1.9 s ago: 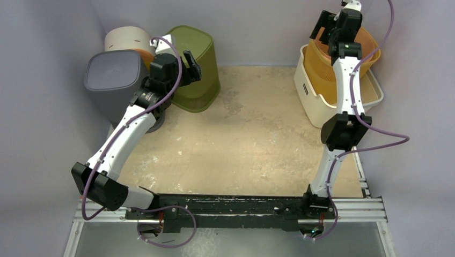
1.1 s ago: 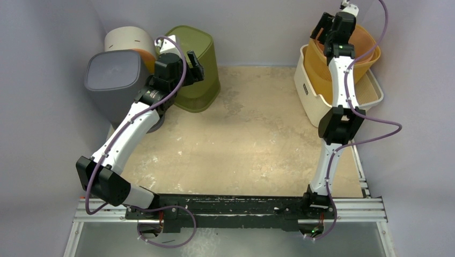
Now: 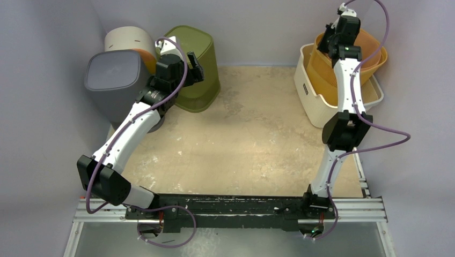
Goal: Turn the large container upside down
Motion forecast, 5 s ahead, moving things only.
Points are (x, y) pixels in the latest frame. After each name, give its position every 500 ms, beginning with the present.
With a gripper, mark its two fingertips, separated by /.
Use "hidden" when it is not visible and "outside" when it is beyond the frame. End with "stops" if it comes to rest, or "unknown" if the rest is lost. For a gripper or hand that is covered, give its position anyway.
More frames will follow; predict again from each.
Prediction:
orange round bucket: (344, 58) (353, 50) (362, 27) (342, 16) (267, 75) (251, 100) (233, 114) (209, 138) (199, 140) (205, 129) (220, 135)
robot's left gripper: (185, 73)/(202, 69) (185, 73)/(202, 68) (185, 73)/(202, 68) (174, 60)/(192, 54) (149, 52)/(169, 43) (149, 53)/(169, 44) (146, 45)/(166, 36) (151, 41)/(172, 33) stops
robot's right gripper: (322, 44)/(322, 44) (337, 26)/(337, 26) outside outside (270, 52)/(270, 52) (255, 93)/(255, 93) (229, 97)/(229, 97) (216, 110)/(216, 110) (211, 108)/(211, 108) (227, 104)/(227, 104) (245, 119)/(245, 119)

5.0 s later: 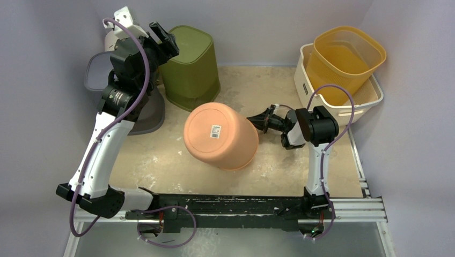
orange round bucket: (221, 136) (232, 139) (237, 131) (239, 133) (239, 133) (234, 133) (218, 137) (190, 148) (188, 149) (185, 148) (130, 151)
robot's left gripper: (152, 44)/(172, 35) (155, 45)/(175, 37) (160, 48)/(180, 40) (164, 48)/(184, 41) (170, 50)/(190, 45) (174, 45)/(194, 41) (179, 42)/(199, 39) (176, 46)/(196, 44) (179, 53)/(199, 51) (186, 58)/(204, 54) (191, 62)/(208, 59)
robot's right gripper: (245, 119)/(245, 120) (245, 109)/(243, 115) (241, 91)/(240, 95) (240, 65)/(244, 68) (264, 70)/(284, 69) (270, 118)/(292, 115) (234, 113)/(250, 107) (214, 114)/(230, 106) (242, 138)/(260, 129) (218, 164)/(232, 151) (165, 164)/(176, 150)

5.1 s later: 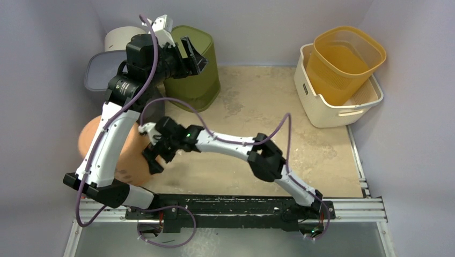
orange round bucket: (117, 151) (104, 153) stops
yellow ribbed bin: (344, 65) (344, 65) (344, 65) (344, 65) (344, 65) (344, 66) (345, 67) (349, 69) (352, 60) (342, 46) (290, 56)
robot's left gripper: (190, 63)/(207, 60) (190, 67)/(207, 65) (190, 72)/(207, 70) (191, 92)/(208, 90) (197, 91)/(212, 89) (199, 92)/(215, 90) (200, 93)/(215, 90) (200, 93)/(215, 91) (201, 94)/(216, 91) (200, 94)/(215, 92) (190, 76)/(206, 73)
robot's right gripper: (151, 174)/(161, 159) (162, 176)/(176, 162) (219, 79)/(240, 76) (293, 28)/(314, 31) (302, 40)/(321, 42) (305, 50)/(319, 51) (312, 51)/(316, 51) (319, 50)/(320, 50) (332, 31)/(332, 31) (343, 7)/(343, 7) (294, 26)/(295, 26)

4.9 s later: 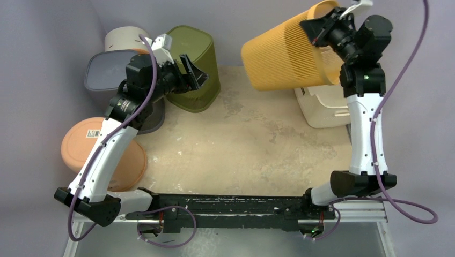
yellow ribbed bin: (296, 51) (248, 91) (213, 128) (188, 137) (177, 135) (185, 134) (206, 132) (210, 140) (214, 140) (219, 142) (220, 146)
robot's left gripper: (192, 78)/(208, 75) (183, 70)/(200, 66) (178, 70)/(195, 66) (177, 74)/(193, 70) (177, 76)/(194, 73) (179, 76)/(196, 73) (183, 81)/(200, 78) (185, 84)/(201, 81) stops
robot's right gripper: (303, 21)/(303, 21) (247, 80)/(248, 80) (227, 103)/(227, 103) (212, 114)/(212, 114) (207, 113)/(207, 113) (227, 119)/(226, 119) (252, 130)/(249, 136) (251, 135)/(250, 142) (253, 136)/(253, 144) (251, 139)/(252, 147) (251, 112)/(252, 119)

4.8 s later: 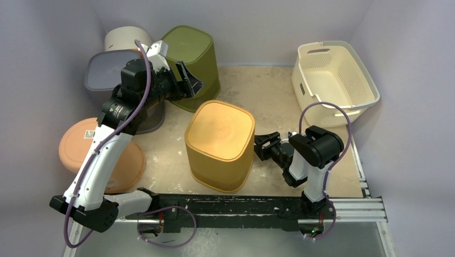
yellow ribbed bin: (220, 146) (220, 146) (220, 146) (220, 146) (215, 145) (192, 138) (171, 135) (164, 133) stops
robot's left gripper: (186, 86)/(203, 83) (187, 85)/(204, 82) (188, 78)/(204, 75) (189, 82)/(206, 79) (185, 70)/(203, 67) (178, 60)/(197, 57) (172, 62)/(191, 61) (176, 66)/(194, 65) (178, 71)/(196, 69) (183, 73)/(200, 71) (189, 77)/(206, 75)
robot's right gripper: (250, 135)/(252, 144) (246, 77)/(248, 81) (253, 71)/(271, 76) (259, 126)/(281, 128) (258, 152)/(280, 154) (226, 145)/(246, 146) (200, 134)/(219, 134) (210, 126)/(231, 126) (269, 79)/(291, 82) (290, 77)/(311, 77) (294, 79)/(310, 79)

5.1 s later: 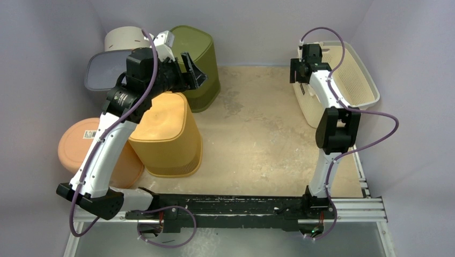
large cream perforated basket: (333, 84) (332, 84) (318, 84) (260, 81) (248, 85) (244, 91) (251, 96) (256, 103) (258, 107) (263, 109) (263, 109)
robot's left gripper: (189, 78)/(207, 76) (191, 81)/(208, 79) (184, 81)/(201, 79) (174, 73)/(193, 71) (167, 69)/(186, 67) (171, 69)/(190, 67) (175, 69)/(194, 67) (179, 72)/(198, 70) (181, 73)/(200, 71) (184, 74)/(202, 72) (187, 78)/(205, 76)
robot's right gripper: (295, 81)/(310, 80) (299, 86)/(305, 86) (295, 84)/(296, 84) (257, 62)/(257, 62) (254, 72)/(254, 72) (253, 78)/(253, 78) (282, 90)/(278, 94) (291, 100)/(286, 106) (291, 108)/(287, 114) (296, 113)/(293, 119) (312, 102)/(308, 108)

